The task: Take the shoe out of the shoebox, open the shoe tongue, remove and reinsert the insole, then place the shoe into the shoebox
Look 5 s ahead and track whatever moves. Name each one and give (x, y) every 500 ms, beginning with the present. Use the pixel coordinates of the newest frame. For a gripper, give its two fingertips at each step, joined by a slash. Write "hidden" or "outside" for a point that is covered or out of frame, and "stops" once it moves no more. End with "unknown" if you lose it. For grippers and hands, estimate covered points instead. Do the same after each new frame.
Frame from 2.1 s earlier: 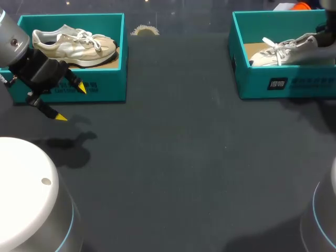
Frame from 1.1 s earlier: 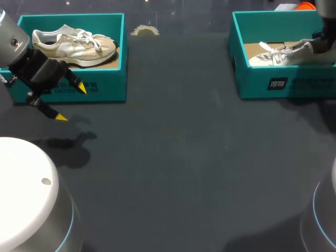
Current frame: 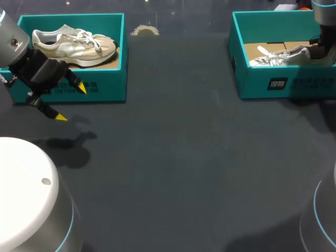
robot's right gripper: (333, 58)/outside (332, 61)/(335, 60) (331, 65)/(334, 65) (329, 66)/(332, 66) (324, 68)/(334, 66) (318, 62)/outside (321, 49)/outside (327, 45)/outside (333, 54)/outside outside (331, 49)/outside

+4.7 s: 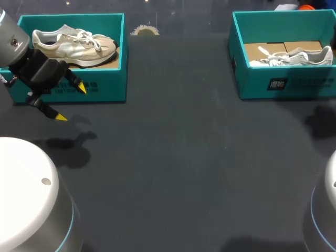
robot's left gripper: (82, 95)/(66, 119) (82, 94)/(66, 118) (67, 73)/(44, 92) (61, 58)/(35, 70) (53, 45)/(25, 53) (52, 36)/(25, 43) (47, 26)/(20, 27) (45, 21)/(19, 22) (40, 24)/(14, 26) (41, 26)/(16, 27) (46, 33)/(22, 33)

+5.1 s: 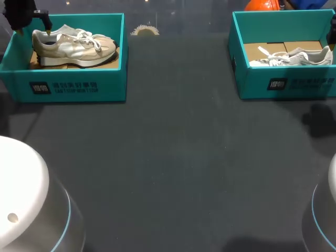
beige and white sneaker: (74, 48) (74, 48) (74, 48) (74, 48) (74, 48) (74, 48) (75, 46) (77, 45) (71, 31) (65, 18) (60, 9)
robot's left gripper: (47, 34)/(23, 34) (48, 37)/(27, 37) (47, 40)/(27, 40) (46, 43)/(30, 43) (47, 45)/(29, 45) (47, 49)/(30, 49) (45, 50)/(33, 51) (42, 49)/(37, 49) (34, 35)/(30, 35) (24, 19)/(20, 18) (13, 6)/(7, 6)

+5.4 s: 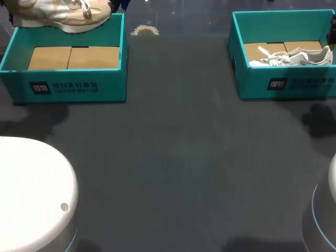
beige and white sneaker: (58, 7) (70, 19) (70, 33) (76, 53) (92, 74) (111, 91) (130, 108) (146, 120) (158, 132) (169, 144) (181, 156)
robot's left gripper: (7, 4)/(1, 3) (15, 19)/(9, 18) (13, 27)/(6, 27) (18, 43)/(11, 42) (34, 64)/(26, 63) (38, 75)/(31, 74) (71, 102)/(65, 101) (87, 106)/(81, 105) (105, 129)/(98, 128) (112, 137)/(105, 136) (128, 149)/(123, 148)

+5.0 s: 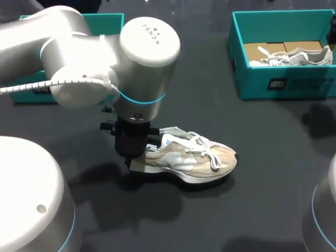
beige and white sneaker: (181, 156) (183, 158) (186, 158) stops
robot's left gripper: (128, 149)/(123, 148) (132, 150)/(126, 150) (137, 153)/(131, 153) (139, 154)/(133, 154) (140, 156)/(135, 156) (140, 157)/(134, 157) (139, 158)/(134, 158) (148, 158)/(125, 158) (152, 156)/(123, 156) (151, 151)/(122, 153) (147, 142)/(116, 149)

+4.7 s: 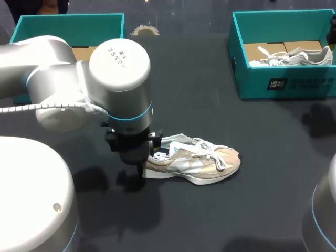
robot's left gripper: (151, 147)/(121, 151) (142, 140)/(111, 149) (124, 137)/(96, 154) (110, 134)/(85, 156) (105, 134)/(85, 160) (98, 126)/(89, 156) (98, 123)/(92, 154) (104, 120)/(101, 151) (106, 126)/(104, 156) (103, 129)/(100, 158) (98, 138)/(96, 166)

